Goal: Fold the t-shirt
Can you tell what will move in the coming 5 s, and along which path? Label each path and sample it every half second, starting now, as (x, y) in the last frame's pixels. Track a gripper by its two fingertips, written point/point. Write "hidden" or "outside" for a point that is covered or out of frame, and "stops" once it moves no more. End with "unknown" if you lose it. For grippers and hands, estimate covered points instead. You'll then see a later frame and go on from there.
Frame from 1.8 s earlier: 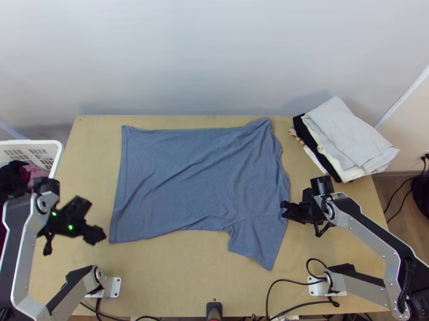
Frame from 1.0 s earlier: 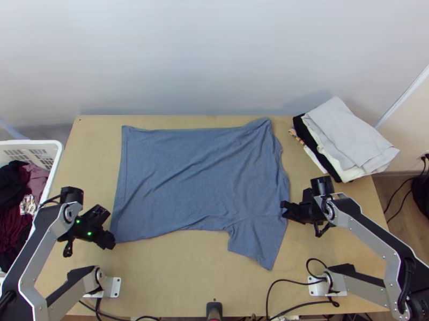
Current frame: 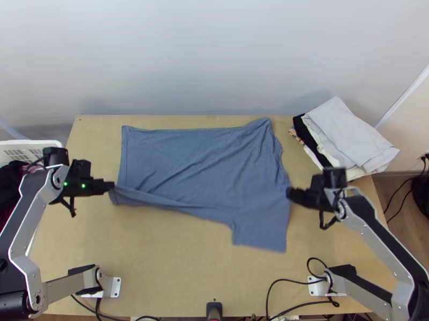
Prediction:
blue t-shirt: (210, 176) (202, 156) (193, 127) (189, 103) (200, 94) (206, 164) (208, 235) (211, 249) (211, 227) (209, 198) (209, 190)
robot's left gripper: (111, 187)/(111, 187) (103, 161)/(107, 160) (59, 109)/(87, 99) (19, 68)/(52, 54) outside outside (40, 182)/(73, 174) (90, 180)/(116, 176) (111, 162)/(130, 158) (119, 140)/(119, 140) (114, 135)/(133, 126)
robot's right gripper: (287, 193)/(287, 193) (296, 158)/(296, 158) (304, 94)/(304, 94) (312, 59)/(312, 59) (425, 19)/(425, 19) outside (333, 152)/(333, 152) (282, 167)/(282, 167) (274, 149)/(274, 149) (278, 123)/(278, 123) (277, 119)/(277, 119)

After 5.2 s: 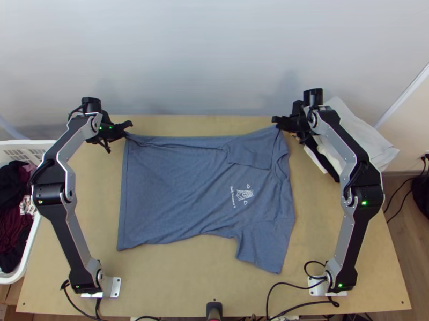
robot's left gripper: (117, 137)/(135, 128) (113, 143)/(131, 134) (110, 154)/(128, 144) (108, 157)/(126, 146) (111, 168)/(129, 158) (122, 172)/(122, 172) (110, 169)/(110, 169) (108, 183)/(108, 183) (109, 186)/(109, 186) (109, 188)/(109, 188) (111, 194)/(111, 194)
robot's right gripper: (278, 125)/(278, 125) (281, 125)/(281, 125) (285, 135)/(285, 135) (288, 143)/(288, 143) (288, 159)/(288, 159) (290, 162)/(290, 162) (304, 163)/(304, 163) (301, 210)/(301, 210) (294, 227)/(294, 227) (291, 229)/(291, 229) (287, 229)/(287, 229)

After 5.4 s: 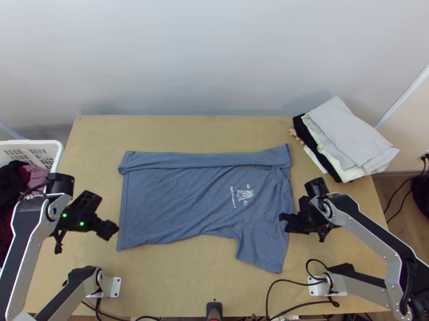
blue t-shirt: (208, 198) (208, 198) (209, 198) (209, 198) (210, 197) (210, 193) (209, 187) (208, 181) (207, 177) (207, 172) (206, 170)
robot's left gripper: (110, 225)/(110, 225) (113, 245)/(113, 245) (117, 245)/(117, 245) (118, 244)/(118, 244) (108, 239)/(108, 239) (110, 211)/(113, 212) (99, 196)/(121, 203) (97, 183)/(120, 188) (101, 167)/(125, 171) (113, 155)/(117, 156) (108, 152)/(130, 155)
robot's right gripper: (285, 229)/(285, 229) (285, 229)/(285, 229) (285, 229)/(285, 229) (286, 229)/(286, 229) (294, 226)/(294, 226) (295, 214)/(295, 214) (295, 204)/(295, 204) (292, 187)/(292, 187) (290, 167)/(290, 167) (286, 153)/(286, 153) (282, 145)/(282, 145)

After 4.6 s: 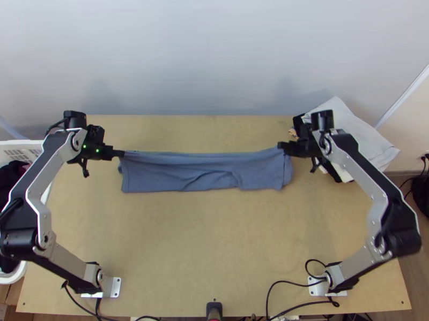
blue t-shirt: (206, 171) (206, 170) (206, 170) (206, 170) (206, 170) (206, 170) (206, 170) (208, 170) (171, 174) (170, 172) (181, 170)
robot's left gripper: (104, 152)/(127, 155) (110, 153)/(131, 155) (116, 160)/(137, 161) (120, 165)/(120, 165) (122, 164)/(122, 164) (125, 168)/(125, 168) (137, 164)/(137, 164) (149, 166)/(149, 166) (98, 177)/(98, 177) (123, 157)/(123, 157) (168, 151)/(168, 151)
robot's right gripper: (285, 148)/(285, 148) (282, 148)/(282, 148) (279, 150)/(279, 150) (282, 145)/(282, 145) (287, 131)/(287, 131) (285, 113)/(285, 113) (285, 108)/(285, 108) (285, 107)/(285, 107) (285, 111)/(285, 111) (286, 113)/(286, 113) (287, 117)/(287, 117)

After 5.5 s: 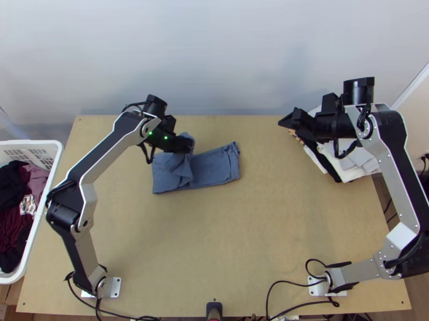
blue t-shirt: (192, 167) (197, 168) (200, 168) (200, 168) (200, 168) (200, 168) (199, 169) (194, 170) (196, 167) (256, 123) (318, 81)
robot's left gripper: (191, 151)/(191, 151) (207, 151)/(207, 151) (236, 142)/(236, 142) (189, 116)/(189, 116) (145, 105)/(145, 105) (131, 109)/(131, 109) (128, 112)/(128, 112) (122, 113)/(122, 113) (114, 111)/(114, 111) (111, 110)/(111, 110) (106, 111)/(106, 111)
robot's right gripper: (287, 126)/(287, 126) (284, 132)/(284, 132) (272, 153)/(272, 153) (248, 166)/(248, 166) (233, 151)/(233, 151) (238, 154)/(238, 154) (232, 161)/(232, 161) (215, 163)/(215, 163) (212, 167)/(212, 167) (261, 104)/(261, 104) (334, 49)/(334, 49)

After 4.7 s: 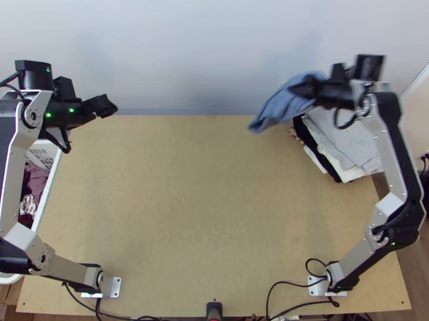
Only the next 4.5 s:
blue t-shirt: (288, 100) (337, 68) (345, 79) (347, 94) (349, 111) (349, 117) (349, 123) (349, 127) stops
robot's right gripper: (291, 84)/(291, 84) (343, 52)/(343, 52) (353, 61)/(353, 61) (357, 82)/(357, 82) (365, 107)/(365, 107) (370, 131)/(370, 131) (417, 136)/(417, 136) (394, 97)/(394, 97) (377, 131)/(377, 131) (369, 95)/(369, 95)

